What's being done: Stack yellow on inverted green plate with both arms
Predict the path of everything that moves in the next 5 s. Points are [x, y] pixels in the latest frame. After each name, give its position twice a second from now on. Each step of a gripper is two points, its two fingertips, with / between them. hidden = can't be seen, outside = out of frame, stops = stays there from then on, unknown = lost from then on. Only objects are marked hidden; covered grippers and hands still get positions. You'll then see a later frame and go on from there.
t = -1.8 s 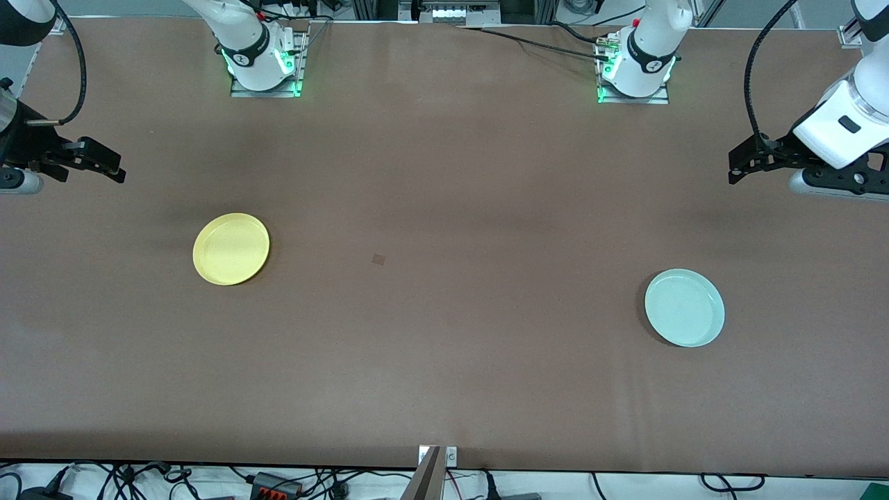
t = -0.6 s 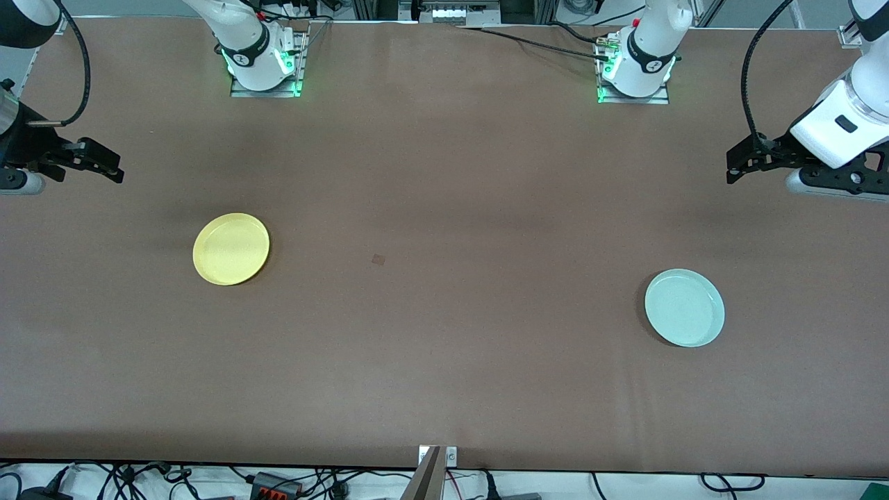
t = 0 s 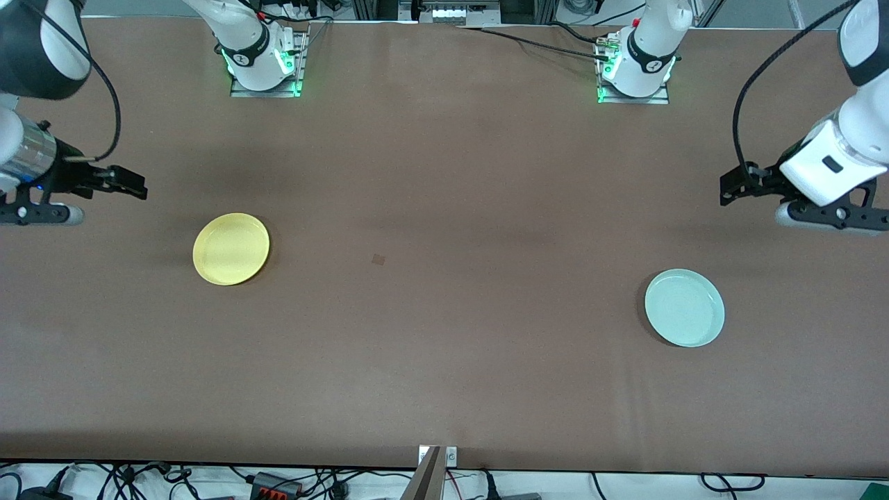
yellow plate: [231, 249] [231, 249] [231, 249] [231, 249] [231, 249] [231, 249] [230, 249] [229, 250] [213, 249] [213, 253] [229, 250]
pale green plate: [685, 307] [685, 307] [685, 307] [685, 307] [685, 307] [685, 307] [690, 311] [715, 314] [667, 314] [636, 312] [596, 298]
robot's left gripper: [723, 201]/[778, 207] [755, 243]/[807, 247] [747, 288]/[786, 291] [723, 305]/[755, 313] [714, 315]/[736, 326] [712, 317]/[720, 321] [721, 323]/[721, 324] [757, 330]/[758, 331] [711, 329]/[713, 330] [676, 316]/[678, 317] [607, 284]/[608, 284]
robot's right gripper: [92, 194]/[142, 195] [124, 219]/[169, 219] [152, 234]/[191, 237] [170, 240]/[204, 244] [178, 239]/[208, 243] [184, 240]/[204, 242] [193, 241]/[201, 242] [195, 243]/[197, 244] [173, 242]/[174, 242] [170, 247]/[171, 247] [192, 245]/[193, 245]

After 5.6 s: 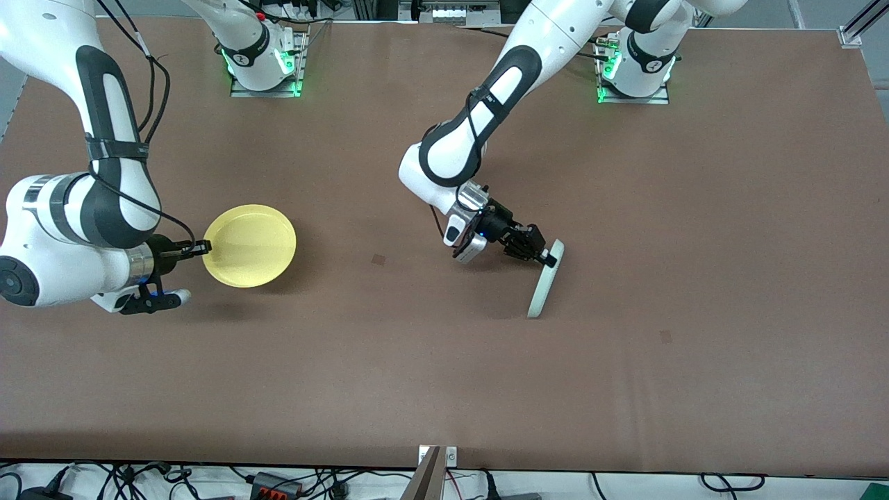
yellow plate: [249, 246] [251, 246] [251, 246] [266, 244] [337, 246] [418, 258] [480, 265] [507, 267] [512, 269] [514, 273] [515, 276]
pale green plate: [546, 279] [538, 281] [517, 286] stops
robot's left gripper: [554, 265]/[555, 264] [529, 265]/[545, 260] [479, 277]/[517, 268] [491, 293]/[532, 282] [615, 296]/[664, 289] [653, 237]/[705, 235] [703, 208]/[756, 212] [706, 207]/[759, 213] [704, 212]/[758, 218] [720, 208]/[775, 213] [726, 203]/[782, 211]
robot's right gripper: [206, 245]/[207, 245] [208, 245]/[209, 245] [207, 245]/[208, 245] [215, 247]/[216, 246] [294, 248]/[295, 247] [389, 252]/[390, 252] [456, 251]/[457, 251] [472, 251]/[473, 251] [478, 252]/[479, 252] [481, 255]/[482, 255] [479, 255]/[487, 258]

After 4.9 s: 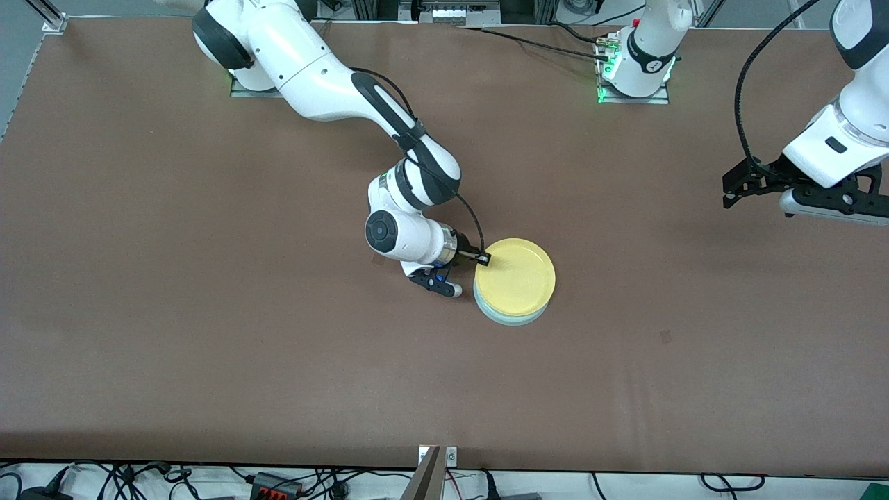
robot's left gripper: [726, 204]/[782, 213] [727, 196]/[783, 203] [733, 187]/[790, 194] [732, 187]/[789, 193] [731, 187]/[788, 193] [730, 187]/[787, 193] [730, 187]/[787, 193] stops
robot's right gripper: [481, 256]/[485, 257] [455, 257]/[482, 266] [393, 268]/[433, 274] [321, 279]/[363, 286] [219, 288]/[266, 295] [130, 276]/[183, 280] [56, 251]/[111, 253] [27, 215]/[83, 216] [21, 213]/[77, 214] [36, 207]/[91, 209] [48, 184]/[102, 187]

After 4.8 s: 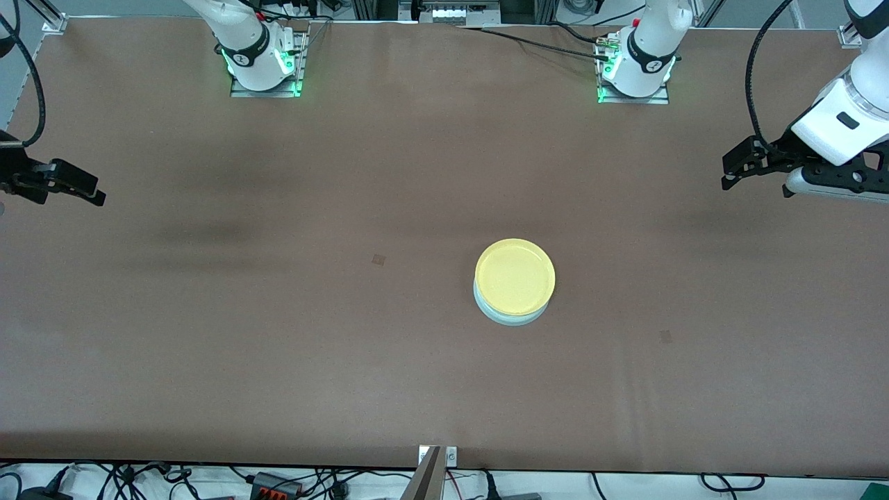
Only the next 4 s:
robot's right gripper: [46, 199]/[100, 201] [50, 176]/[103, 179] [53, 179]/[106, 181] [56, 181]/[110, 182] [52, 181]/[107, 182] [51, 181]/[106, 182] [55, 180]/[110, 181] stops

